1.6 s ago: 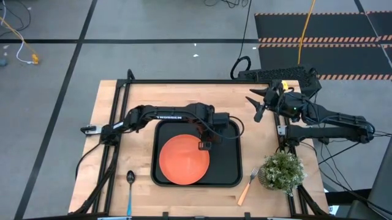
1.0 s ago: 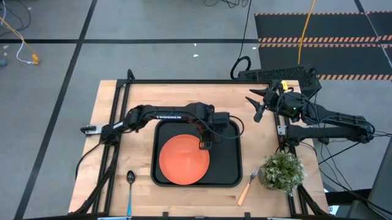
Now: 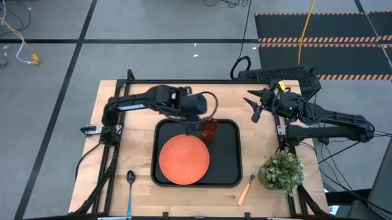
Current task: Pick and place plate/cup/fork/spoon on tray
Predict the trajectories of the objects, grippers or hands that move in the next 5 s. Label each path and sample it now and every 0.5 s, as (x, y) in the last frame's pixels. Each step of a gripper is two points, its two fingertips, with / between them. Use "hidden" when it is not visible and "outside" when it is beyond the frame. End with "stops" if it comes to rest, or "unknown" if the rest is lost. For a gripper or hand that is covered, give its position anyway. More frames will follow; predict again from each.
amber translucent cup: (209, 129) (209, 129) (209, 129) (209, 129) (209, 129) (209, 129) (209, 129) (209, 129) (210, 128) (215, 126) (222, 123)
robot's left gripper: (196, 107)/(197, 115) (197, 105)/(199, 114) (217, 114)/(218, 123) (189, 103)/(191, 112) (169, 89)/(172, 97) (156, 93)/(159, 102) (146, 96)/(148, 105) stops
robot's right gripper: (243, 97)/(247, 91) (240, 99)/(244, 93) (240, 100)/(243, 94) (236, 96)/(240, 91) (205, 111)/(205, 105) (199, 116)/(201, 109) (211, 122)/(213, 116) (212, 119)/(214, 113) (216, 121)/(218, 116) (219, 121)/(220, 119) (223, 115)/(223, 115)

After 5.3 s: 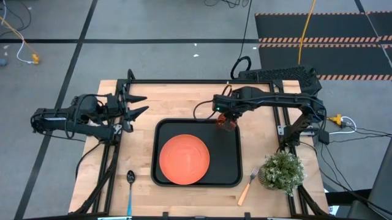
amber translucent cup: (225, 122) (227, 126) (231, 128) (229, 126) stops
robot's right gripper: (229, 114)/(229, 114) (230, 119)/(230, 119) (235, 122)/(235, 121) (231, 118)/(232, 117) (231, 119)/(233, 117) (230, 120)/(233, 116) (229, 121)/(233, 115) (228, 122)/(232, 115) stops

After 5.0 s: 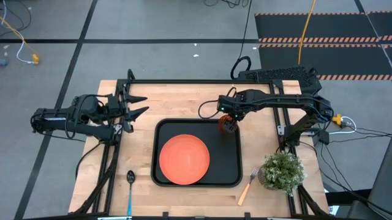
robot's right gripper: (227, 123)/(233, 115) (230, 121)/(233, 117) (232, 121)/(232, 121) (230, 122)/(231, 120) (228, 123)/(232, 118) (225, 114)/(230, 109) (206, 128)/(206, 122) (195, 145)/(194, 137) (200, 126)/(197, 112) (182, 117)/(184, 108) (205, 147)/(208, 140)

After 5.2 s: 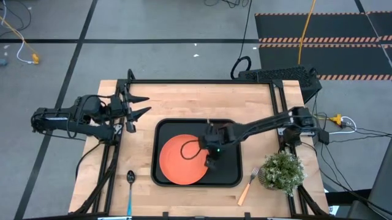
amber translucent cup: hidden (225, 142) (221, 138) (219, 137) (218, 137) (218, 137) (218, 137) (218, 137) (216, 137) (216, 138) (227, 131)
robot's left gripper: (150, 98)/(152, 107) (150, 98)/(152, 107) (155, 104)/(157, 113) (179, 109)/(181, 118) (181, 113)/(182, 122) stops
robot's right gripper: (207, 161)/(210, 154) (206, 152)/(209, 146) (216, 140)/(219, 133) (223, 150)/(225, 142) (218, 160)/(218, 151) (205, 164)/(206, 155) (215, 154)/(217, 147) (220, 147)/(222, 140) (223, 139)/(223, 139) (225, 133)/(225, 133) (235, 120)/(235, 120)

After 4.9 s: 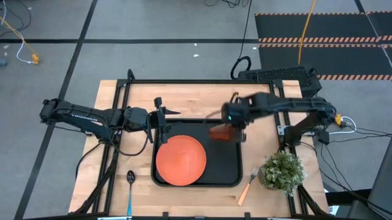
amber translucent cup: (225, 133) (232, 128) (230, 126) stops
orange plate: (181, 160) (181, 160) (181, 160) (181, 160) (181, 160) (181, 160) (181, 160) (181, 160) (185, 159) (191, 158) (192, 158)
robot's left gripper: (181, 113)/(182, 121) (180, 113)/(181, 122) (180, 114)/(181, 122) (180, 114)/(181, 122) (180, 114)/(181, 122) (182, 119)/(182, 127) (180, 145)/(179, 153) (175, 153)/(175, 160) (183, 155)/(183, 162) (189, 147)/(189, 154) (186, 154)/(185, 161)
robot's right gripper: (233, 122)/(233, 122) (237, 120)/(237, 120) (234, 118)/(234, 117) (234, 120)/(235, 116) (232, 112)/(235, 105) (229, 109)/(231, 101) (228, 122)/(229, 113) (236, 123)/(236, 113) stops

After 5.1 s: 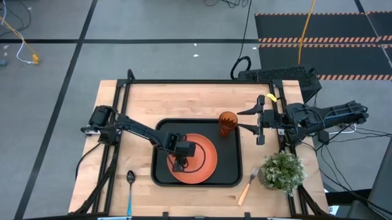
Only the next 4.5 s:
orange plate: (192, 158) (199, 157) (201, 152) (199, 150) (196, 149) (197, 149) (198, 150) stops
robot's left gripper: (187, 154)/(186, 161) (192, 152)/(191, 159) (194, 146)/(194, 152) (191, 146)/(190, 152) (191, 143)/(191, 150) (196, 143)/(196, 150) (200, 147)/(200, 154) stops

